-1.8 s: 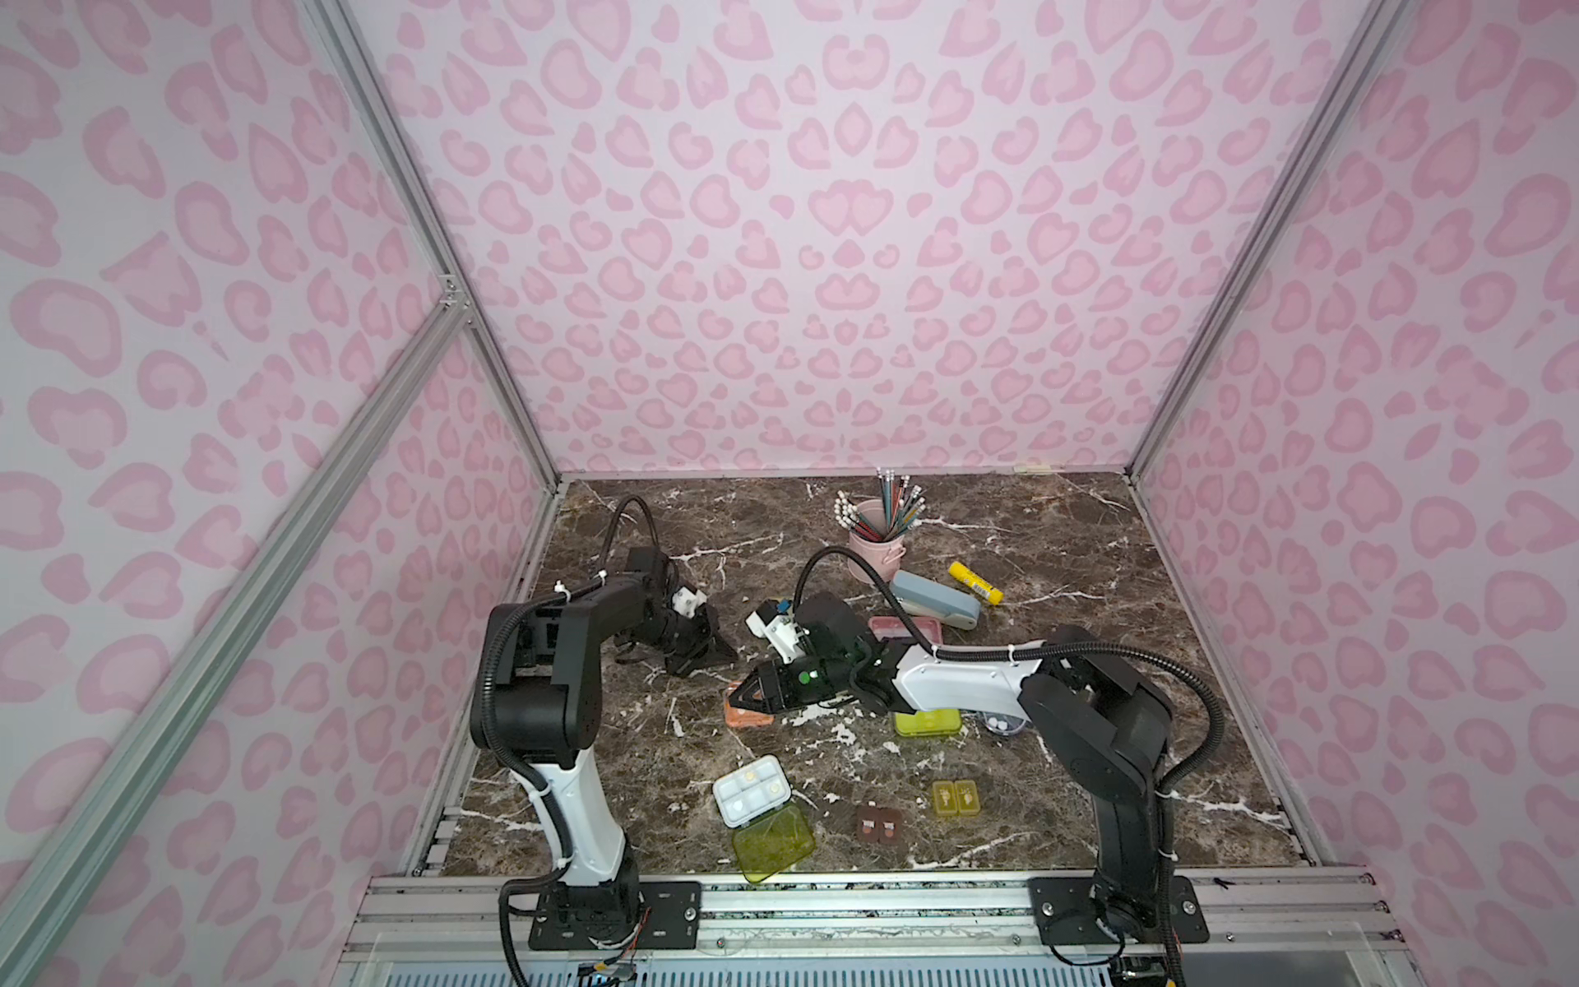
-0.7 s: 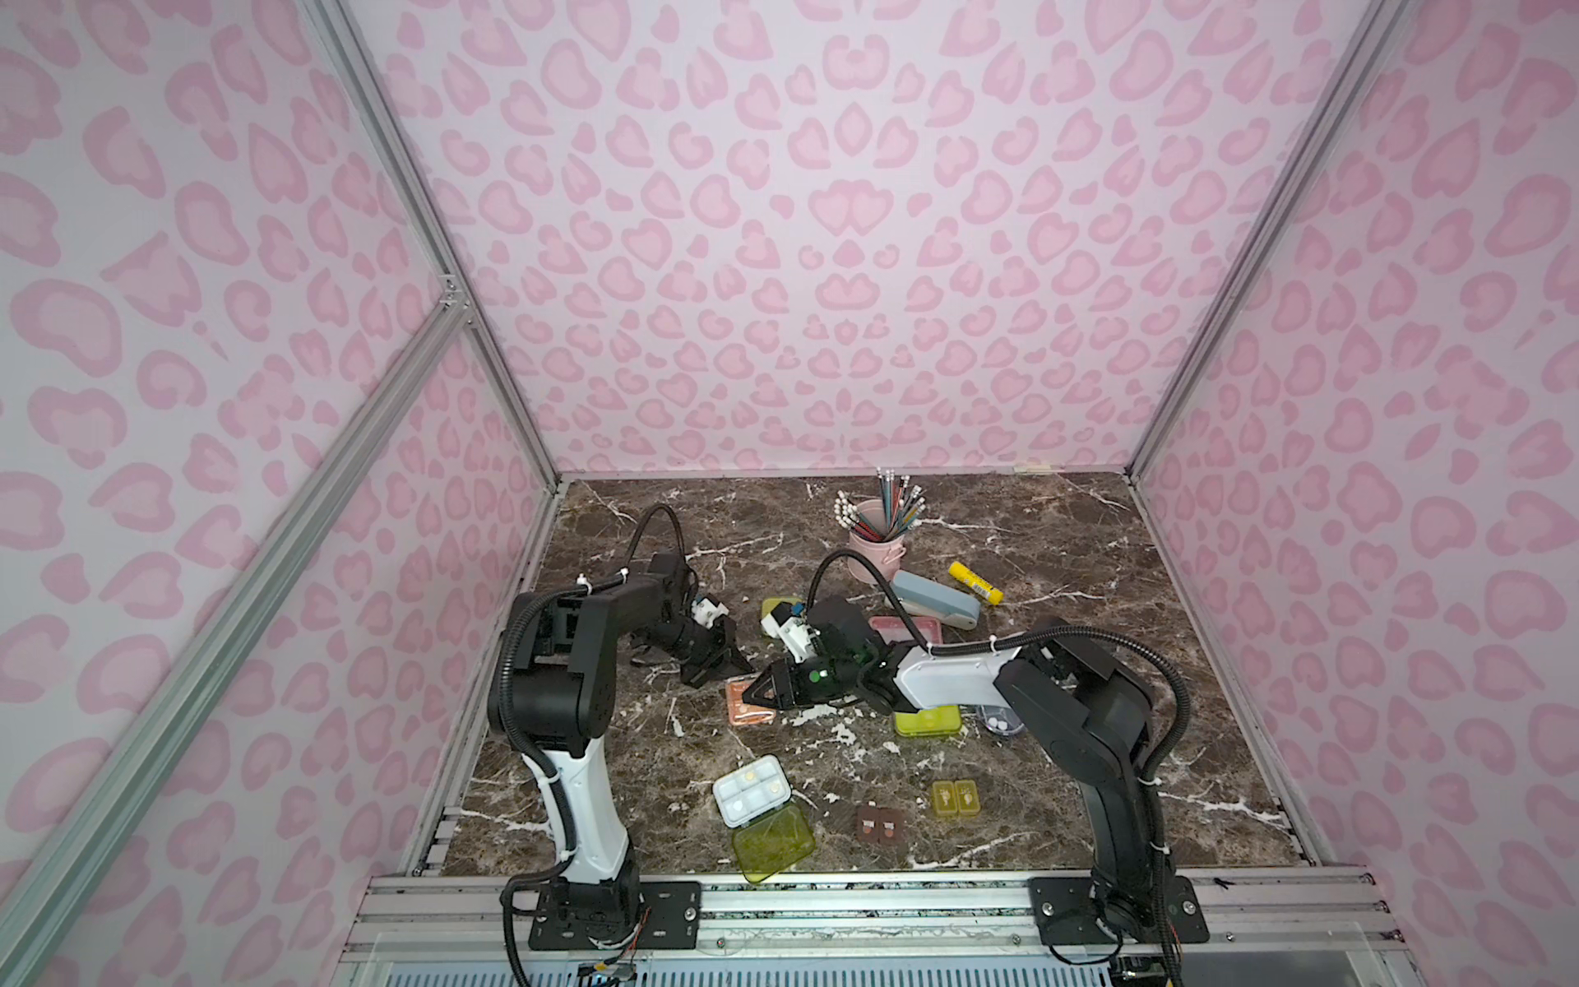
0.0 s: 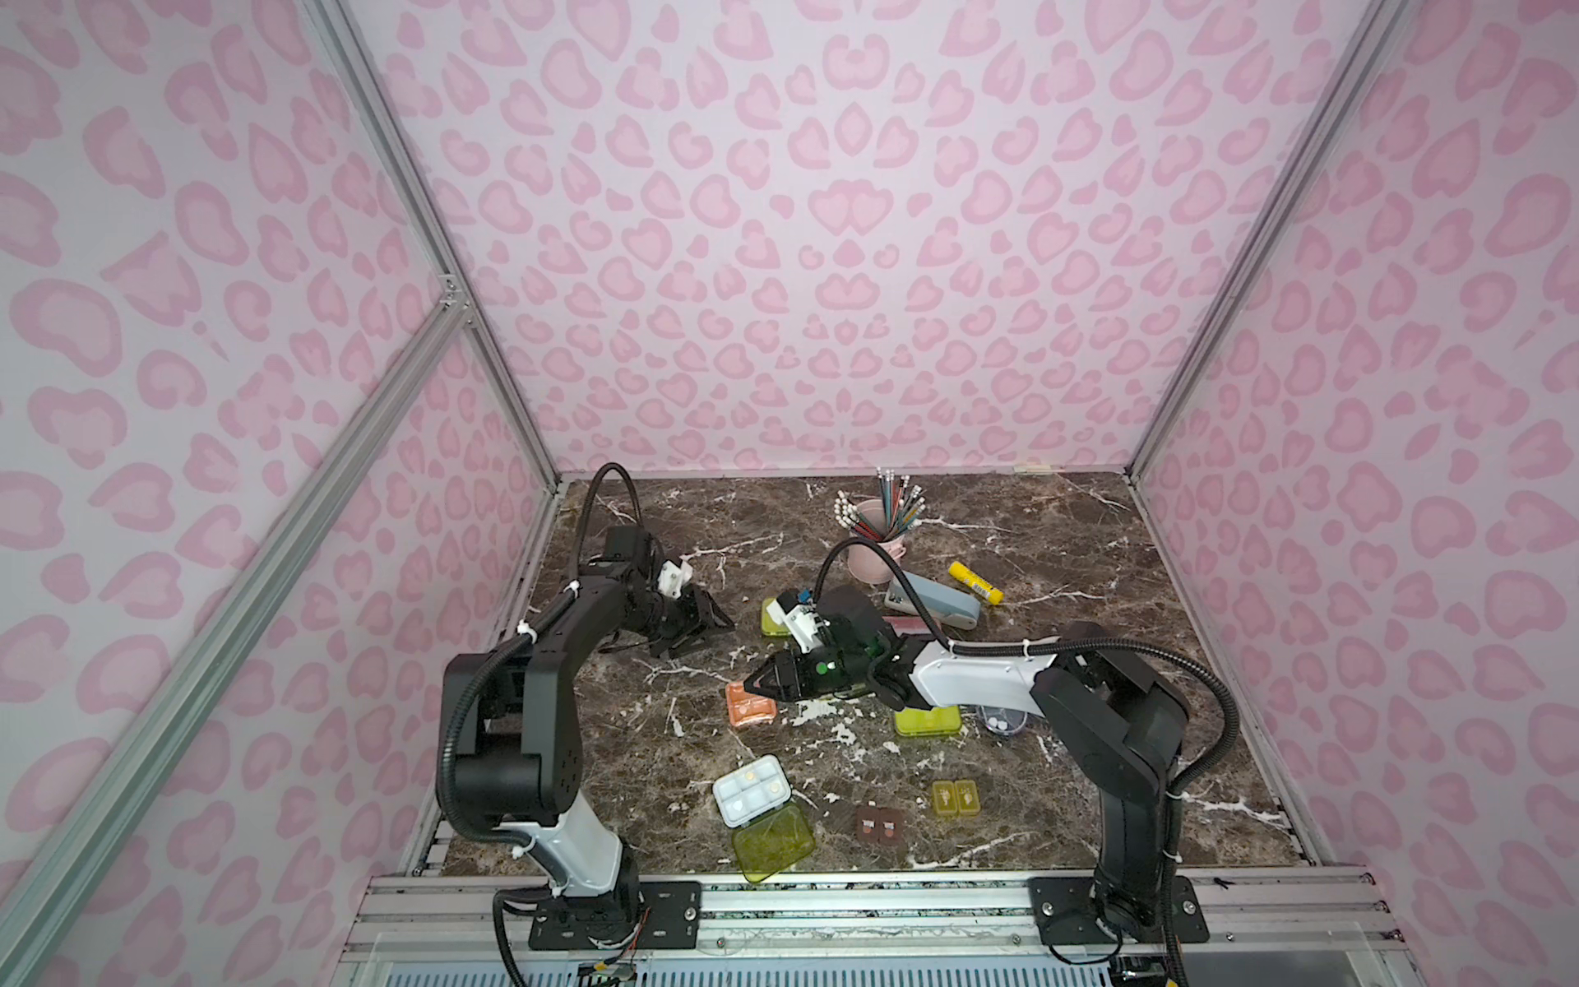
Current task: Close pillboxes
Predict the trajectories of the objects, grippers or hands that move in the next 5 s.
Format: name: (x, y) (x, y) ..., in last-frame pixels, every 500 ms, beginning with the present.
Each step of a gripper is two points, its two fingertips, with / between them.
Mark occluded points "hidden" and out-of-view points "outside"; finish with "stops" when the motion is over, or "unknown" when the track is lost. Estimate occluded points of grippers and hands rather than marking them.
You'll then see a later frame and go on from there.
robot's left gripper: (714, 642)/(735, 628) (707, 682)/(735, 661) (714, 704)/(740, 681) (716, 705)/(738, 685) stops

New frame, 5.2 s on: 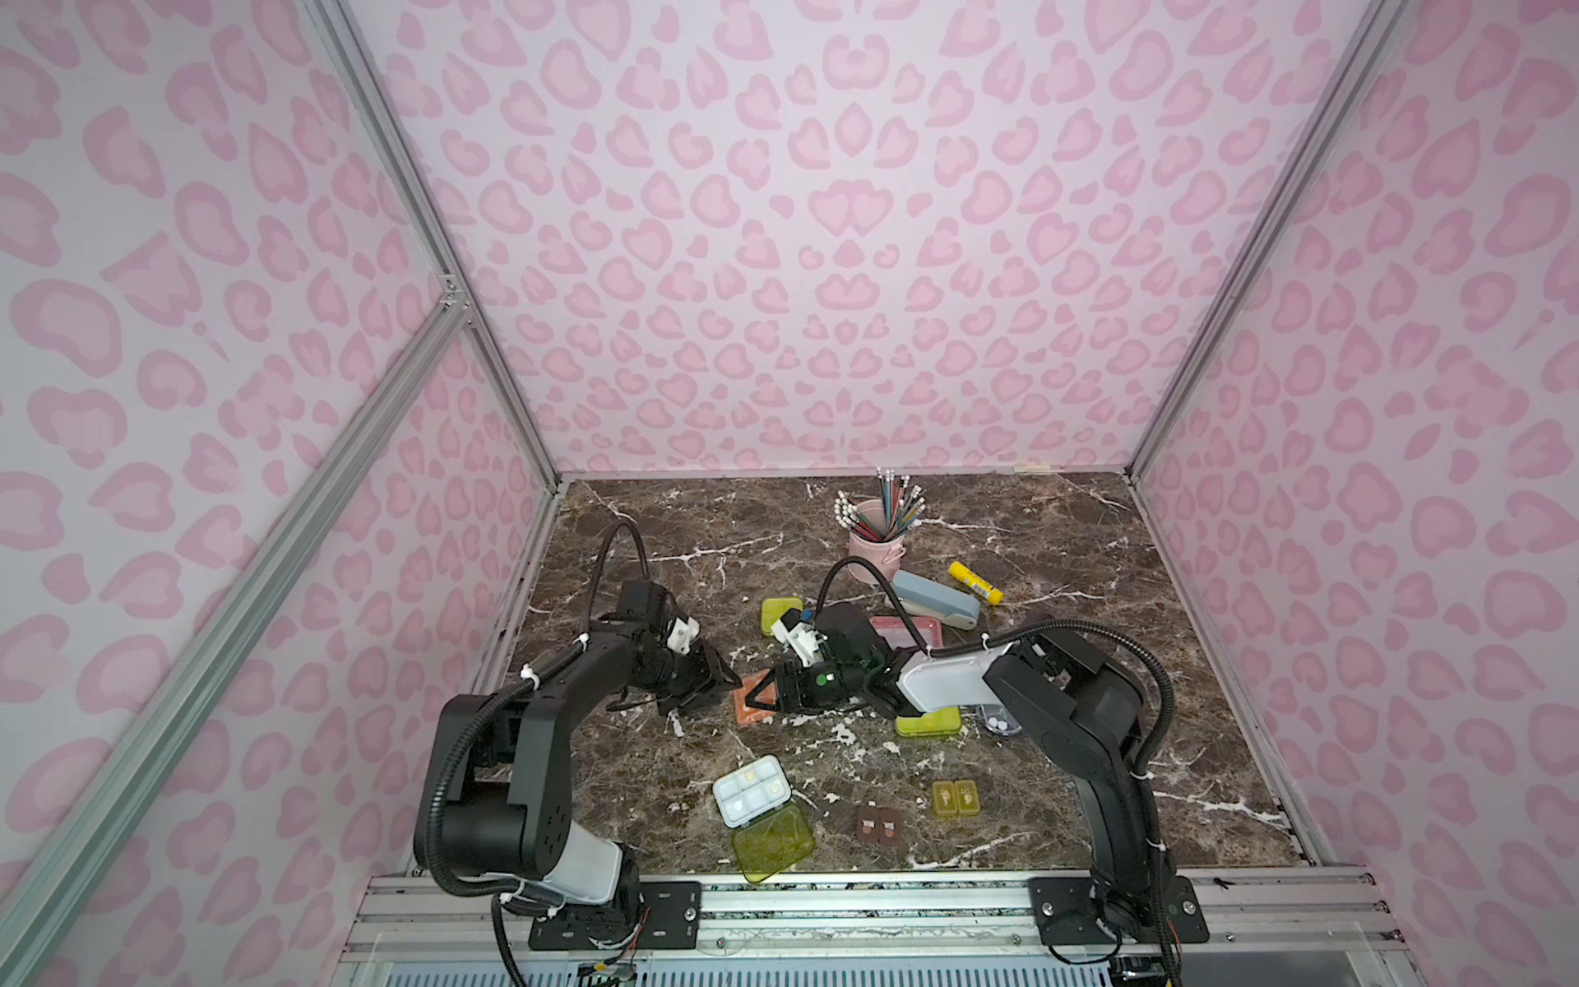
robot's left gripper: (722, 699)/(741, 684) (710, 690)/(738, 674) (709, 704)/(742, 684) (726, 734)/(761, 715) (717, 776)/(759, 752) (713, 785)/(756, 759) (709, 807)/(755, 780) (722, 811)/(769, 784) (732, 806)/(778, 780) (745, 780)/(794, 757) (743, 776)/(793, 758)
robot's right gripper: (746, 702)/(765, 703) (743, 703)/(766, 699) (777, 720)/(802, 714) (797, 745)/(822, 733) (800, 817)/(822, 802) (796, 836)/(814, 822) (789, 836)/(808, 825) (781, 834)/(798, 826) (778, 819)/(794, 813) (793, 782)/(810, 779) (800, 779)/(819, 772)

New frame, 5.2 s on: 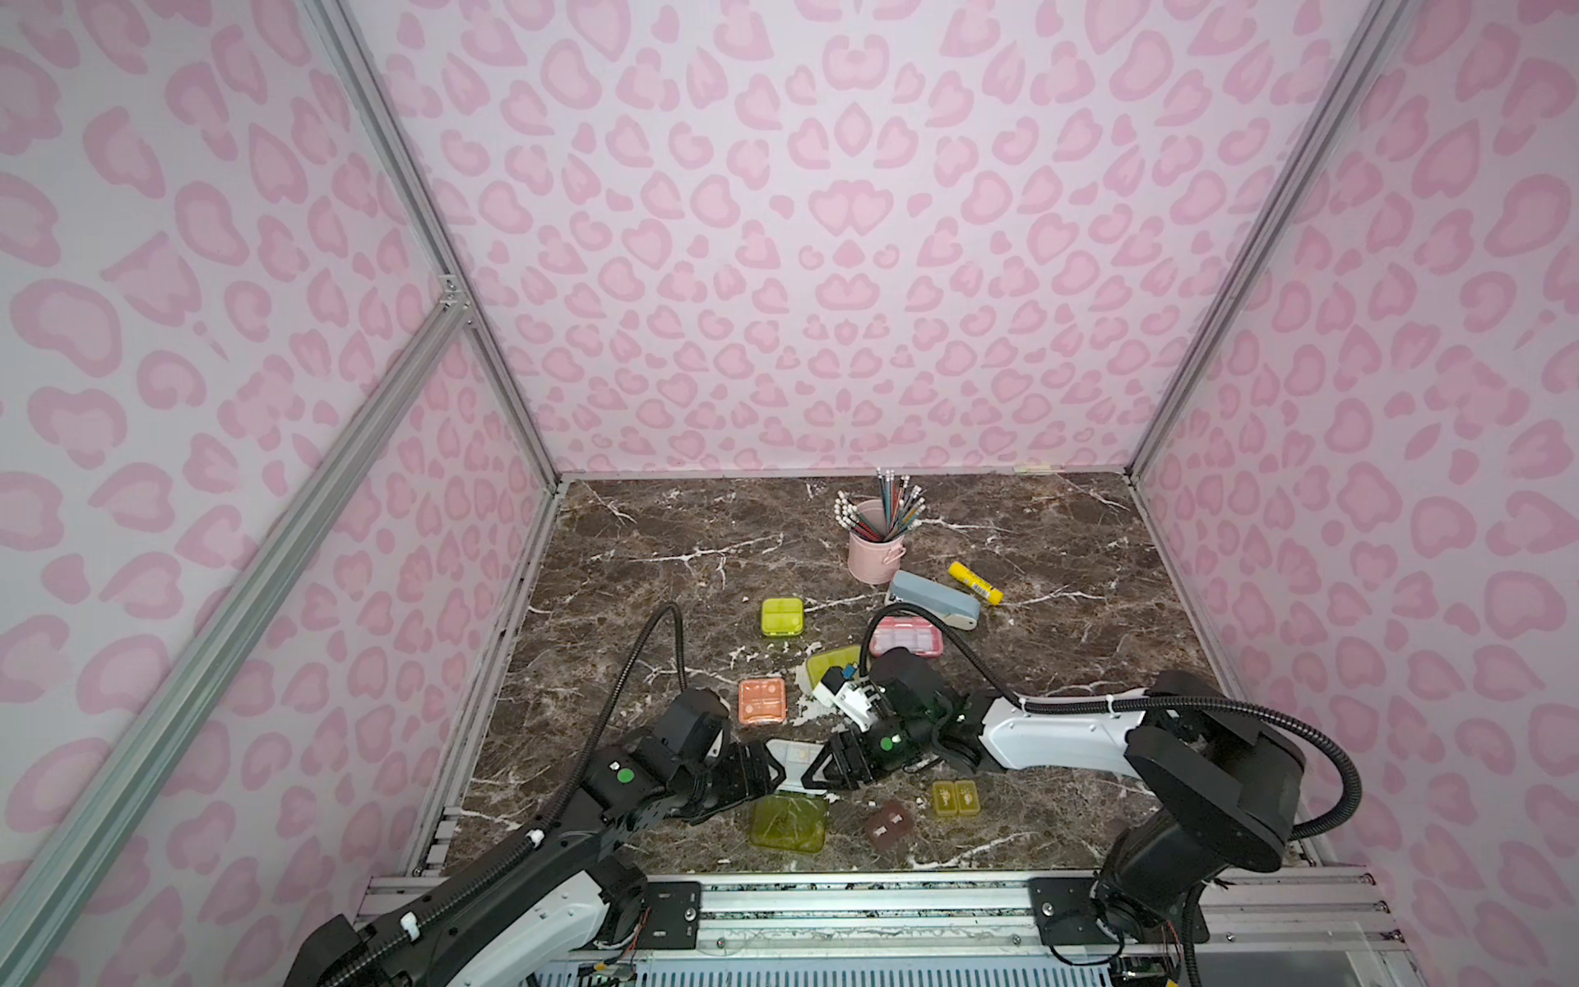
white pillbox with lime green lid: (792, 797) (793, 797) (794, 797) (798, 795) (809, 781) (814, 775) stops
robot's left gripper: (735, 794)/(783, 774) (738, 830)/(773, 812) (752, 826)/(786, 809) (761, 817)/(792, 798) (772, 797)/(801, 777) (777, 785)/(806, 765) (779, 773)/(812, 753) (762, 738)/(798, 716) (759, 742)/(800, 718) (762, 768)/(801, 741) (768, 768)/(806, 742)
robot's right gripper: (804, 783)/(823, 776) (789, 770)/(808, 763) (785, 766)/(802, 760) (785, 765)/(802, 760) (786, 765)/(803, 761) (785, 756)/(803, 752) (789, 712)/(808, 707) (818, 691)/(837, 686) (842, 718)/(866, 711) (832, 762)/(857, 757) (825, 770)/(851, 766)

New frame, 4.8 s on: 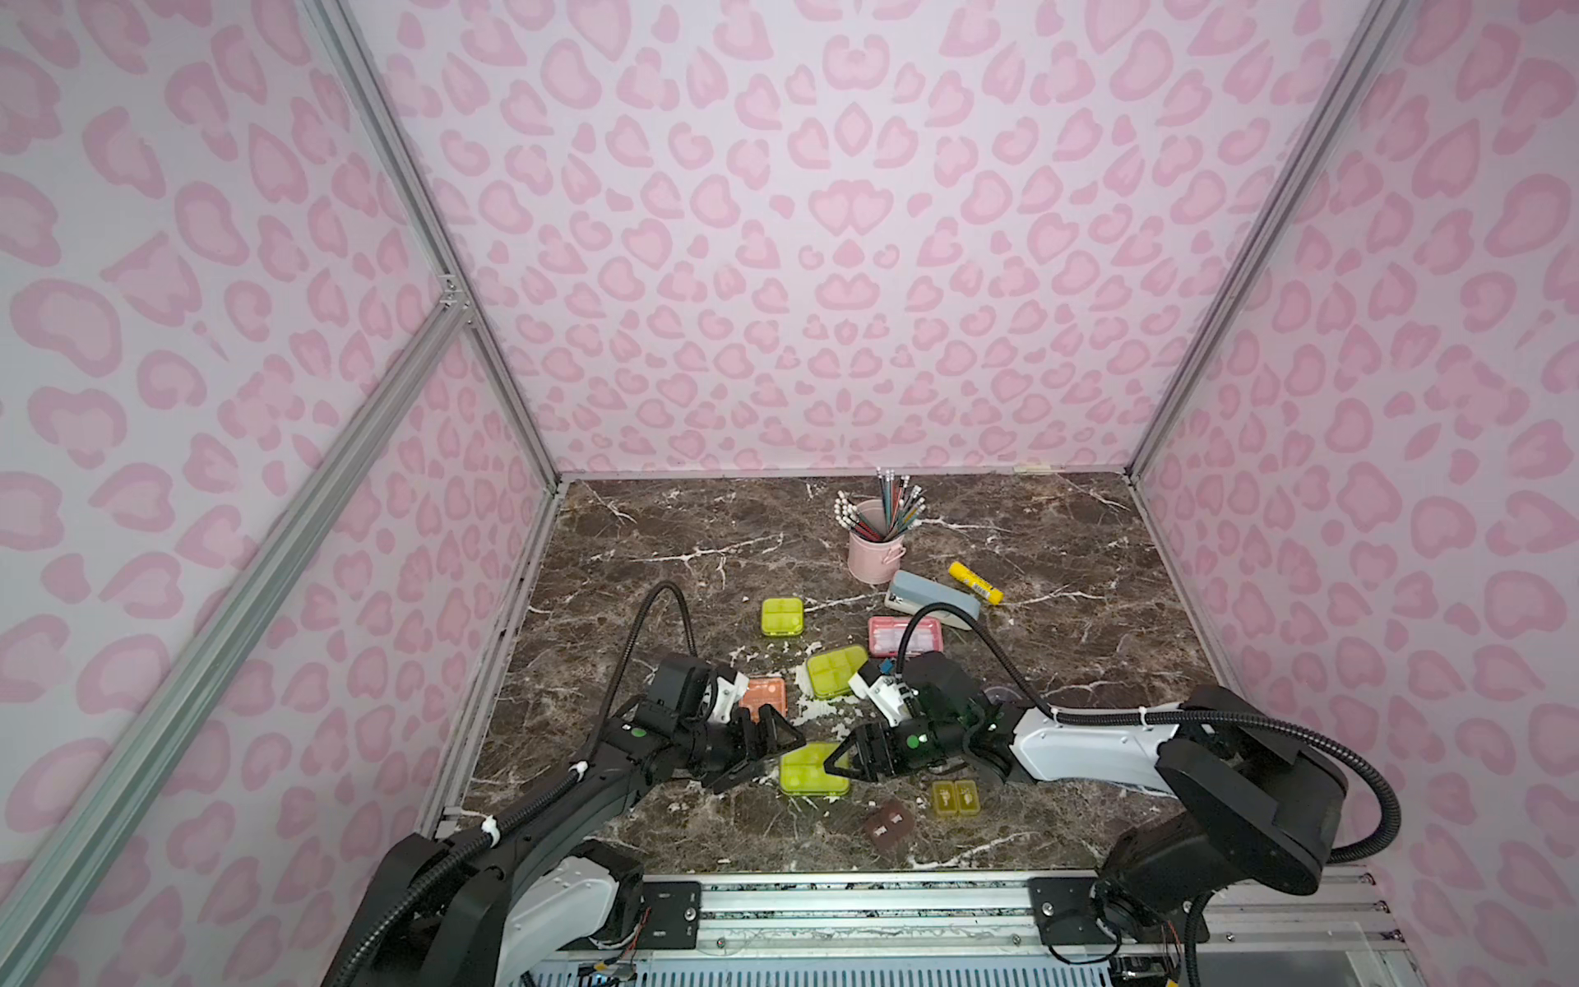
robot's left gripper: (765, 768)/(803, 741) (779, 765)/(814, 743) (793, 761)/(825, 743) stops

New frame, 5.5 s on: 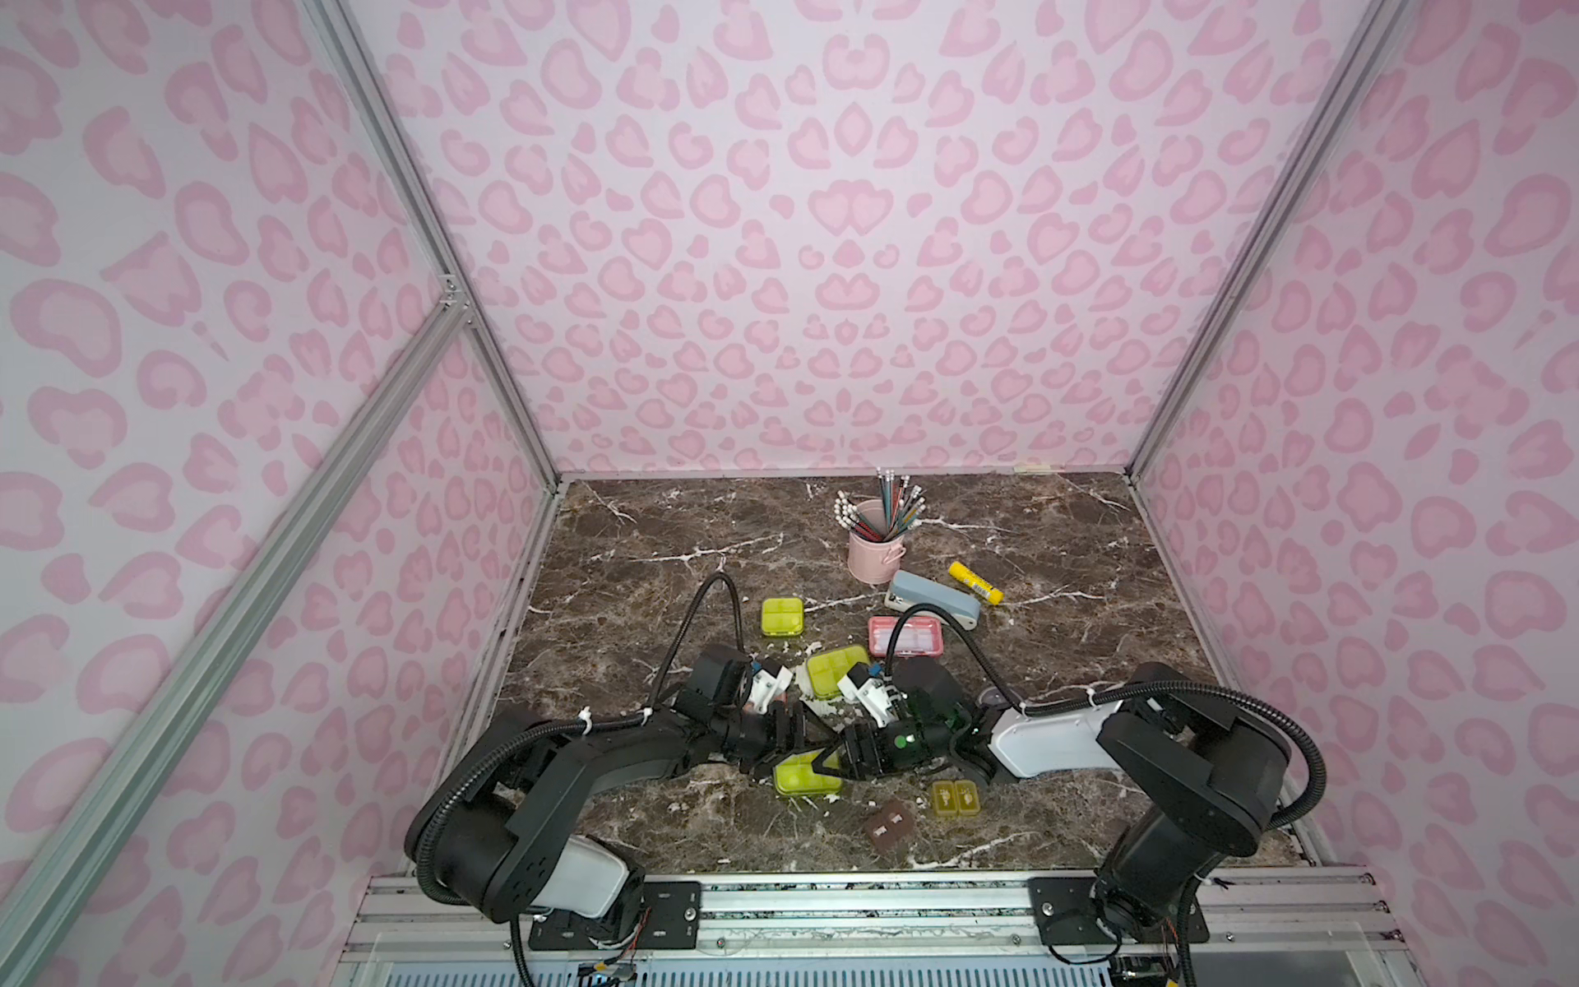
robot's left gripper: (804, 764)/(835, 744) (801, 763)/(834, 743) (798, 763)/(832, 745) (795, 763)/(831, 746) (755, 763)/(802, 749) (721, 720)/(773, 707) (681, 649)/(736, 636) (654, 617)/(709, 604) (634, 612)/(689, 600) (634, 612)/(690, 607) (629, 603)/(682, 595)
robot's right gripper: (814, 768)/(838, 766) (814, 768)/(838, 766) (812, 769)/(836, 767) (811, 770)/(834, 768) (810, 768)/(834, 767) (819, 714)/(843, 711) (919, 578)/(949, 576) (973, 562)/(1007, 563) (1004, 581)/(1048, 576) (1037, 585)/(1095, 583) (1038, 545)/(1093, 561)

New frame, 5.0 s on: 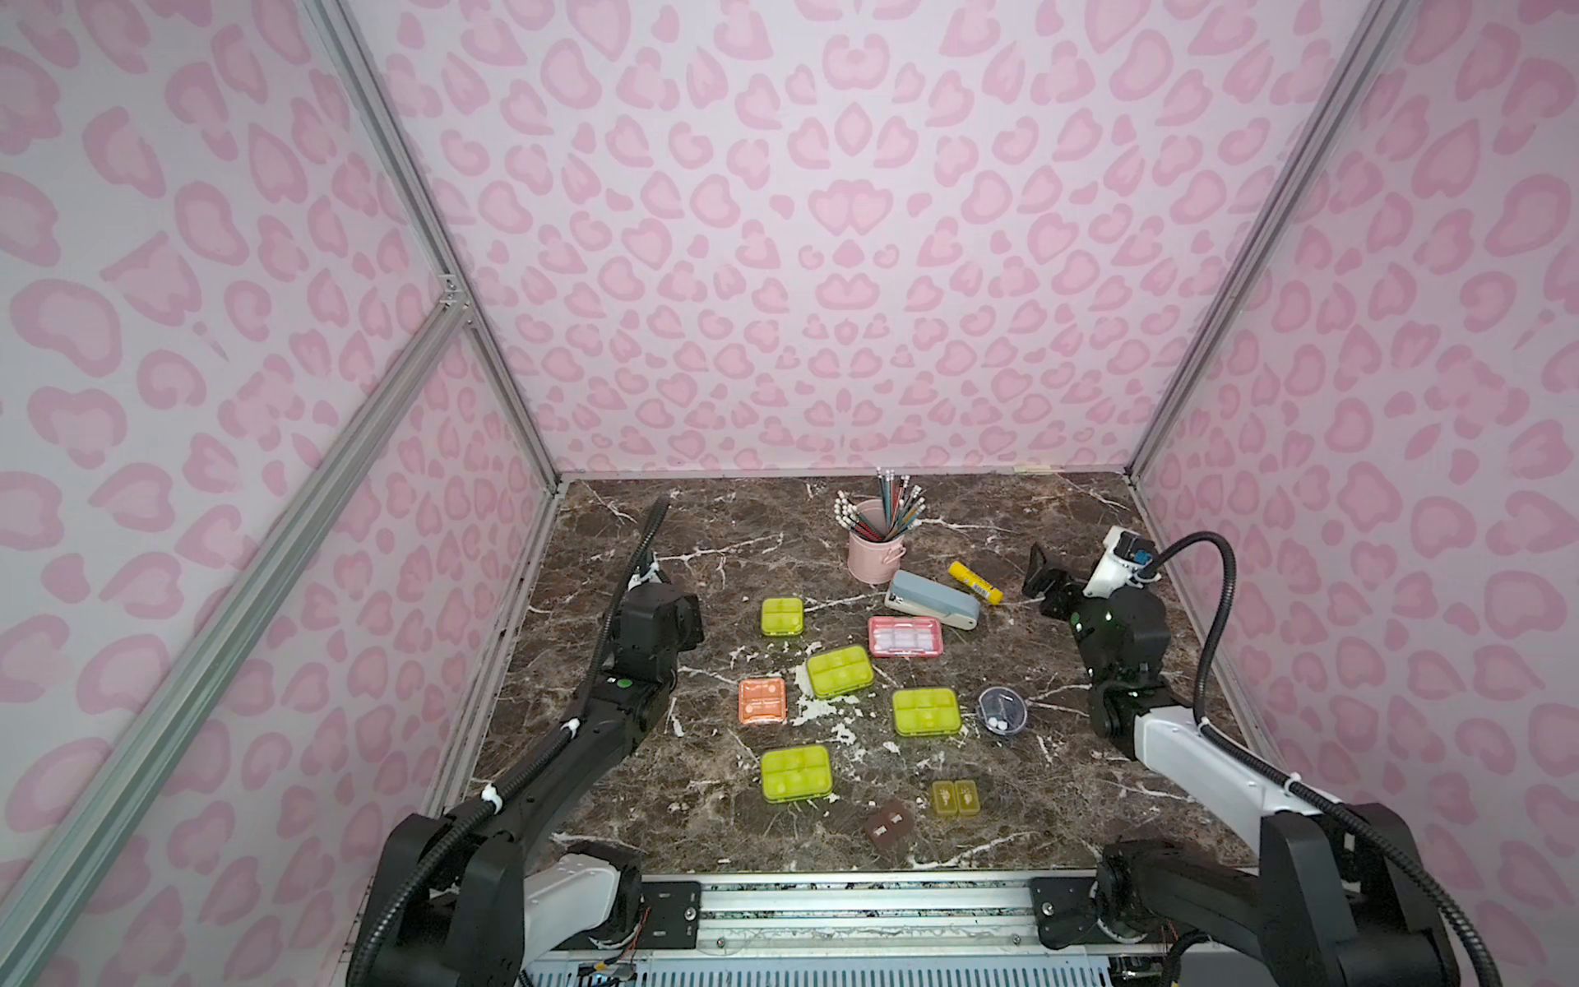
robot's left gripper: (629, 603)/(682, 595) (612, 580)/(664, 570) (593, 595)/(643, 581) (591, 611)/(642, 599) (598, 604)/(647, 596) (617, 602)/(664, 596) (620, 605)/(668, 600) (619, 610)/(666, 605) (622, 616)/(676, 613) stops
robot's right gripper: (1038, 545)/(1093, 561) (1050, 478)/(1107, 497) (1055, 518)/(1116, 534) (1047, 581)/(1105, 595) (1048, 577)/(1106, 588) (1043, 571)/(1100, 579) (1041, 570)/(1098, 578) (1038, 572)/(1095, 579) (1030, 576)/(1087, 579) (1034, 586)/(1092, 589) (1036, 594)/(1095, 596)

